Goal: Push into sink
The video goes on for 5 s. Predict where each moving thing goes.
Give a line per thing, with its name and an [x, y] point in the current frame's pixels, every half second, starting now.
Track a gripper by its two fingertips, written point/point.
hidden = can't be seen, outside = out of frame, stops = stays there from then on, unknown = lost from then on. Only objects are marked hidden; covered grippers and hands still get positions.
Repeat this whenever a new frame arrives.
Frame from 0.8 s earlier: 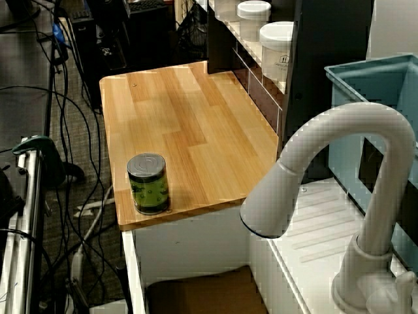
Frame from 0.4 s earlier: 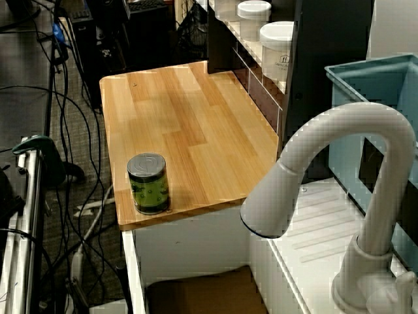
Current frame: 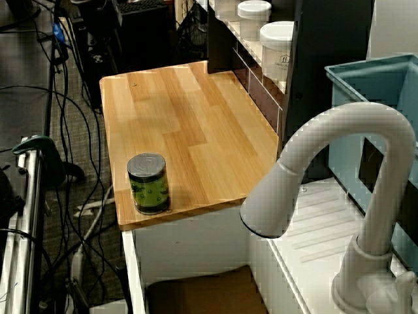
green-labelled tin can: [148, 184] [148, 184] [148, 184] [148, 184] [148, 184] [148, 184] [148, 184] [148, 184] [162, 204] [197, 253] [233, 302]
black robot gripper: [103, 77]/[111, 75] [108, 87]/[116, 85] [113, 98]/[122, 96] [120, 111]/[129, 109] [127, 125]/[136, 123] [124, 141]/[133, 139] [127, 154]/[136, 152] [127, 165]/[135, 163] [131, 178]/[140, 177] [144, 196]/[153, 196] [157, 215]/[167, 215]

